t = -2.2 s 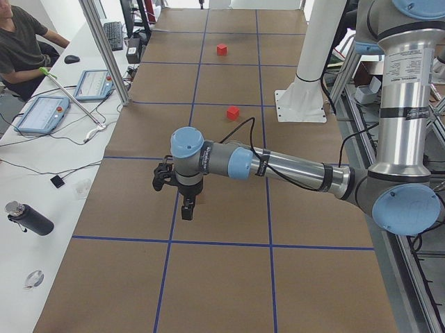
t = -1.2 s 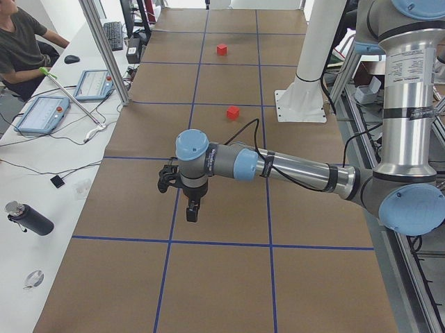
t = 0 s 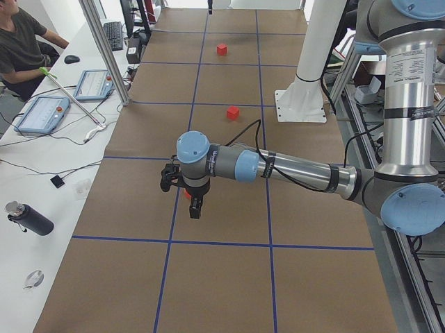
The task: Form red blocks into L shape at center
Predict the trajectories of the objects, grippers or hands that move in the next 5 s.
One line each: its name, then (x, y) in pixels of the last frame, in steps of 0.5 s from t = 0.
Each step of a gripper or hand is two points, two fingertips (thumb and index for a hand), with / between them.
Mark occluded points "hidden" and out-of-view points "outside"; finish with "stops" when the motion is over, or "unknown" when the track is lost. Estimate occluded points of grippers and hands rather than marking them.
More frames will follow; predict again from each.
red cube: (222, 50) (222, 50) (222, 50) (222, 50) (222, 50) (222, 50) (222, 50) (221, 50) (221, 50) (222, 59) (222, 71)
robot's right gripper: (211, 14)/(211, 10) (214, 21)/(212, 17) (218, 29)/(215, 24) (220, 38)/(215, 33) (222, 43)/(216, 37) (223, 47)/(218, 41) (225, 48)/(218, 43) (224, 49)/(218, 44) (224, 49)/(219, 46) (218, 50)/(215, 47) (218, 67)/(217, 63)

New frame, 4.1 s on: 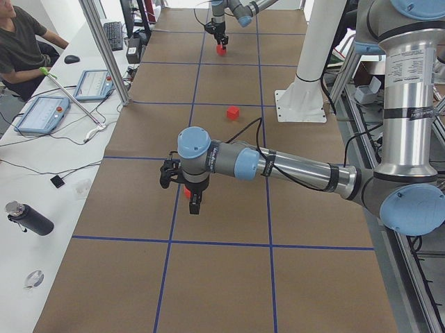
red cube: (221, 50) (222, 62) (223, 74) (224, 85) (229, 95) (232, 101) (232, 101) (232, 101) (232, 101) (232, 101) hidden
robot's left gripper: (196, 211)/(200, 188) (196, 209)/(200, 186) (196, 208)/(200, 185) (197, 207)/(200, 184) (198, 209)/(201, 186) (198, 209)/(200, 186) (198, 209)/(200, 186) (199, 203)/(201, 181) (207, 176)/(204, 157) (222, 140)/(211, 127) (238, 116)/(224, 109)
robot's right gripper: (223, 49)/(219, 46) (216, 52)/(214, 49) (220, 72)/(219, 69) (225, 86)/(224, 82) (229, 96)/(229, 91) (232, 101)/(232, 96) (232, 103)/(233, 97) (232, 102)/(233, 94) (225, 83)/(226, 76) (215, 56)/(215, 51) (215, 52)/(214, 46)

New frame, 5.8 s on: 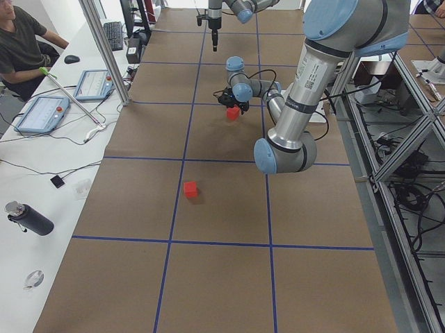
red cube: (233, 113) (233, 113) (233, 113) (231, 112) (226, 110) (222, 108) (219, 103) (219, 100) (224, 101) stops
robot's left gripper: (242, 114)/(228, 108) (243, 114)/(229, 107) (240, 113)/(227, 106) (238, 114)/(226, 108) (234, 114)/(226, 110) (223, 112)/(217, 106) (216, 103)/(213, 97) (218, 102)/(218, 95) (222, 103)/(223, 97) stops

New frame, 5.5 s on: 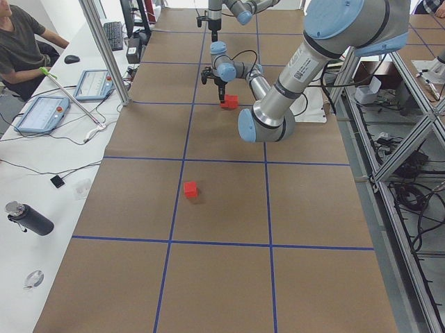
red cube: (191, 189) (191, 189) (191, 189) (191, 189) (191, 189) (191, 189) (191, 189) (191, 189) (190, 189) (187, 168) (194, 149)
robot's left gripper: (223, 103)/(223, 97) (223, 103)/(223, 95) (218, 106)/(218, 94) (207, 148)/(210, 134) (195, 178)/(196, 161) (185, 187)/(184, 170) (185, 193)/(184, 176) (188, 195)/(187, 179) (189, 195)/(188, 184) (186, 178)/(184, 169) (198, 143)/(190, 138)

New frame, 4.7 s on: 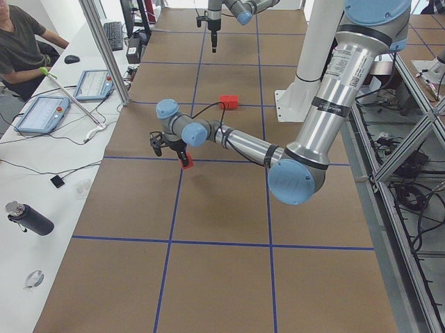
red cube: (186, 161) (198, 142) (209, 123) (218, 108) (221, 108) stops
robot's left gripper: (186, 164)/(182, 156) (205, 135)/(196, 133) (216, 116)/(207, 117) (225, 108)/(216, 109) (229, 108)/(220, 109) stops

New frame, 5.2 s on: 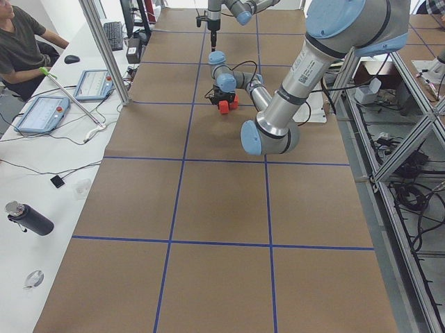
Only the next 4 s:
person's hand: outside outside outside outside outside outside outside (94, 26)/(98, 23) (102, 24)/(108, 21)
robot's left gripper: (229, 108)/(220, 109) (232, 105)/(216, 107) (234, 108)/(219, 104) (224, 141)/(215, 127) (198, 179)/(199, 160) (191, 198)/(194, 177) (191, 201)/(194, 180) stops
robot's right gripper: (213, 52)/(213, 46) (213, 52)/(213, 46) (207, 46)/(207, 40) (199, 29)/(200, 23) (200, 17)/(200, 11) (204, 9)/(203, 4) stops

